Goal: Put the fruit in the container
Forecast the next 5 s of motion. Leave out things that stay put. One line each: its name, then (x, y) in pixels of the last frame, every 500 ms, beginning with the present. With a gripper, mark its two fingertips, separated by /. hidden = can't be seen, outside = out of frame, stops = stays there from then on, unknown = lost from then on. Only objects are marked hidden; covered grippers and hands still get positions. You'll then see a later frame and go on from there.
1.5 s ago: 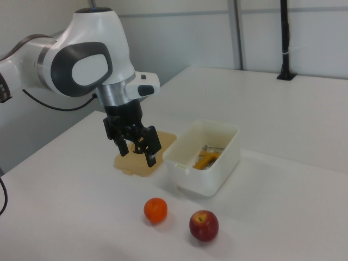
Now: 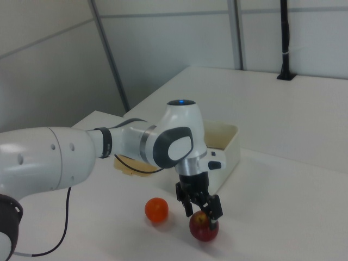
red apple: (204, 226) (207, 209) (207, 193) (203, 178) (198, 163) (197, 157) (197, 157) (197, 157) (197, 157) (197, 157) (198, 154)
orange: (157, 210) (157, 210) (157, 210) (157, 210) (157, 210) (157, 210) (157, 210) (158, 204) (164, 182) (182, 138) (197, 156)
black robot gripper: (190, 215)/(214, 228) (194, 204)/(217, 216) (191, 190)/(213, 201) (179, 174)/(201, 184) (167, 158)/(188, 166) (156, 168)/(178, 175) (146, 194)/(170, 199) (144, 202)/(166, 206) (153, 181)/(172, 185) (173, 138)/(190, 142) (174, 134)/(194, 140)

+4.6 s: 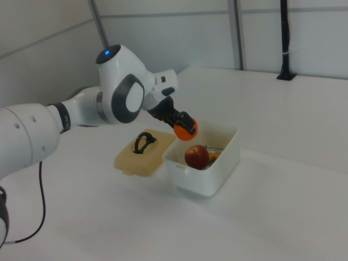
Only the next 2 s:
orange: (185, 128) (200, 164) (203, 172) stops
black robot gripper: (178, 128)/(194, 133) (173, 135)/(194, 142) (156, 143)/(178, 151) (135, 151)/(158, 159) (115, 159)/(139, 168)

